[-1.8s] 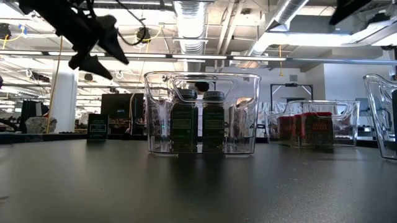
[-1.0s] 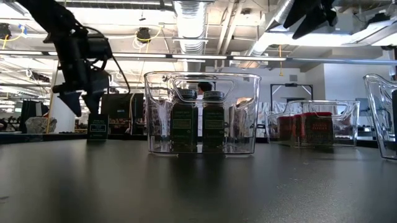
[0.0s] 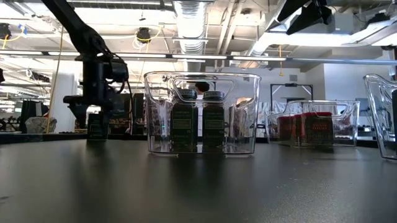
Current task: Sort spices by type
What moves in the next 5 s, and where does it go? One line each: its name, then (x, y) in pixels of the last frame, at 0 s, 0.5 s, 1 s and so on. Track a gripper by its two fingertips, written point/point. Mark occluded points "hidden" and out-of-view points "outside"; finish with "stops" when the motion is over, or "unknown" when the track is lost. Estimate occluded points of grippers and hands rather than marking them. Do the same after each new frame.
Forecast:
green black pepper tin: (97, 127) (100, 127) (103, 127) (107, 126) (115, 108) (131, 58) (143, 51) (162, 39) (169, 33) (176, 29) (182, 31)
robot's left gripper: (92, 125)/(110, 128) (95, 127)/(112, 128) (100, 125)/(115, 127) (105, 125)/(112, 127) (116, 108)/(119, 108) (132, 61)/(133, 56) (141, 54)/(143, 49) (162, 45)/(163, 39) (169, 35)/(168, 28) (177, 31)/(176, 25) (177, 33)/(177, 27)
robot's right gripper: (278, 20)/(287, 34) (278, 21)/(287, 35) (279, 22)/(288, 35) (279, 21)/(288, 35) (281, 17)/(289, 32) (269, 16)/(272, 31) outside/(203, 17) outside/(179, 17) (176, 7)/(181, 21) (177, 10)/(181, 24) (177, 12)/(179, 19)

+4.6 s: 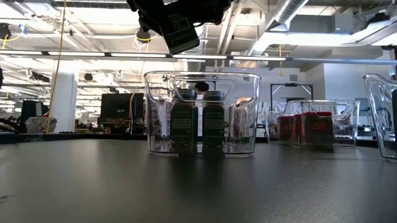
green black pepper tin: (177, 28) (183, 32) (188, 35) (192, 37) hidden hidden hidden hidden hidden hidden hidden
robot's left gripper: (177, 32)/(176, 25) (177, 33)/(177, 27) (177, 35)/(177, 27) (171, 27)/(172, 17) (165, 20)/(167, 2) (196, 2)/outside outside outside outside stops
robot's right gripper: (177, 10)/(181, 23) (177, 12)/(179, 19) (179, 16)/(181, 23) (217, 15)/(218, 21) outside/(267, 3) outside outside outside outside outside outside

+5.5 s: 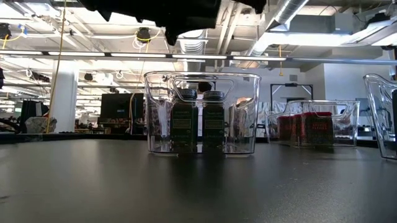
green black pepper tin: (200, 6) (183, 21) (181, 22) (180, 22) (181, 21) (183, 18) (186, 18) (195, 23) (270, 14) hidden hidden
robot's left gripper: (213, 14)/(213, 5) (185, 35)/(184, 29) (180, 36)/(179, 31) (180, 36)/(179, 31) (181, 35)/(179, 31) (185, 30)/(183, 25) (184, 31)/(183, 25) (184, 34)/(184, 26) (184, 34)/(182, 27) (183, 31)/(182, 19) (181, 21)/(179, 3)
robot's right gripper: outside outside/(222, 2) outside/(195, 3) (186, 15)/(189, 22) (186, 11)/(190, 19) (188, 15)/(191, 20) (188, 14)/(190, 19) (190, 16)/(192, 21) (270, 16)/(268, 21) outside outside

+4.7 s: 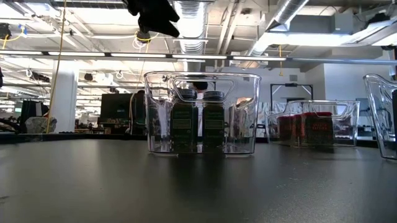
robot's left gripper: (182, 28)/(182, 14) (181, 18)/outside (181, 19)/(178, 0) (181, 19)/(178, 1) (181, 19)/(179, 1) (181, 19)/(178, 1) (181, 19)/(179, 1) (181, 19)/(179, 1) (181, 19)/(178, 1) (180, 20)/outside (144, 45)/(150, 25)
robot's right gripper: outside outside outside outside outside outside outside outside outside outside outside/(349, 15)

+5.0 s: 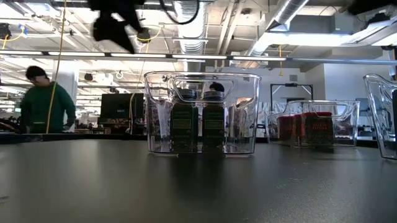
green black pepper tin: hidden hidden hidden hidden hidden hidden (31, 59) (115, 69) (119, 86) (97, 104) (135, 113)
robot's left gripper: (144, 45)/(150, 25) (8, 24)/outside outside outside outside outside outside (108, 29)/(116, 12) (84, 45)/(109, 24) (72, 39)/(105, 26) (107, 61)/(147, 52)
robot's right gripper: outside/(349, 15) outside outside outside outside outside outside/(305, 14) outside/(332, 12) outside/(346, 10) outside/(349, 11) outside/(349, 12)

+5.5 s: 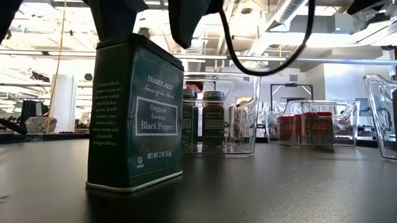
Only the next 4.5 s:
robot's left gripper: (113, 43)/(168, 24) outside (183, 14)/(186, 8) (146, 38)/(139, 27) (122, 72)/(113, 65) (118, 72)/(109, 64) (108, 62)/(96, 51) (106, 59)/(92, 47) stops
robot's right gripper: outside/(350, 13) outside/(349, 12) outside/(335, 9) (307, 7)/(305, 27) outside outside outside outside outside outside/(151, 4)

